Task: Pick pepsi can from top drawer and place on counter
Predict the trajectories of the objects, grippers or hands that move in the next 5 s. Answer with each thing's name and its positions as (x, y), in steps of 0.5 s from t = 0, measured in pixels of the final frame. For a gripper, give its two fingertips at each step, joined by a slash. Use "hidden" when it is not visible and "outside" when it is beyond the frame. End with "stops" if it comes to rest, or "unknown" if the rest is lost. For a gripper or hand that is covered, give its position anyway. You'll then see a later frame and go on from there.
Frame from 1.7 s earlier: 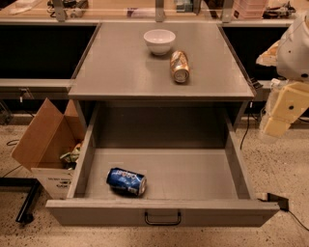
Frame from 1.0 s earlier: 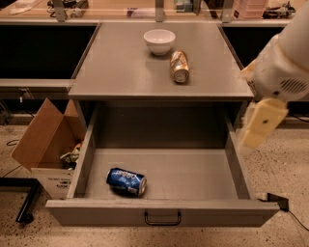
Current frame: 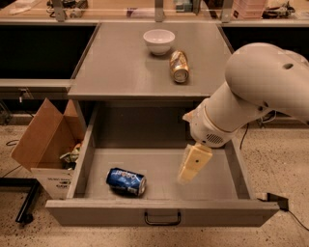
blue pepsi can: (127, 182) (127, 182) (127, 182) (127, 182) (127, 182) (127, 182) (124, 180) (120, 178) (112, 177) stops
robot gripper: (182, 182)/(182, 118) (177, 181)/(180, 118) (165, 180)/(168, 122) (149, 182)/(154, 128) (136, 189)/(142, 139) (130, 193)/(137, 148) (129, 193)/(135, 156) (132, 188)/(136, 165) (137, 176)/(138, 173) (145, 162)/(146, 159) (143, 157)/(143, 154)

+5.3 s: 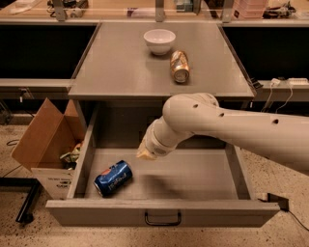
blue pepsi can: (113, 179) (112, 178) (112, 178) (113, 179) (113, 179) (114, 172) (120, 167) (134, 156) (137, 142) (137, 123) (136, 94)
robot gripper: (137, 156)/(138, 154) (138, 165)/(139, 146) (131, 180)/(130, 138) (122, 190)/(118, 140) (117, 192)/(113, 150) (118, 183)/(116, 159) (125, 178)/(123, 156) (139, 169)/(138, 146) (142, 156)/(141, 133) (141, 137)/(141, 115) (138, 109)/(140, 88)

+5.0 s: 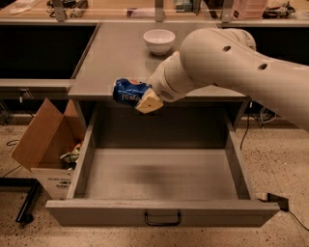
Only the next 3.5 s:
blue pepsi can: (136, 94) (128, 89) (115, 77) (110, 67) (111, 65) (112, 64) stops
robot gripper: (138, 109)/(140, 88) (130, 104)/(133, 83) (118, 91)/(121, 71) (110, 82)/(115, 63) (110, 78)/(116, 60) (110, 76)/(117, 59) (113, 75)/(119, 57) (111, 81)/(122, 51)

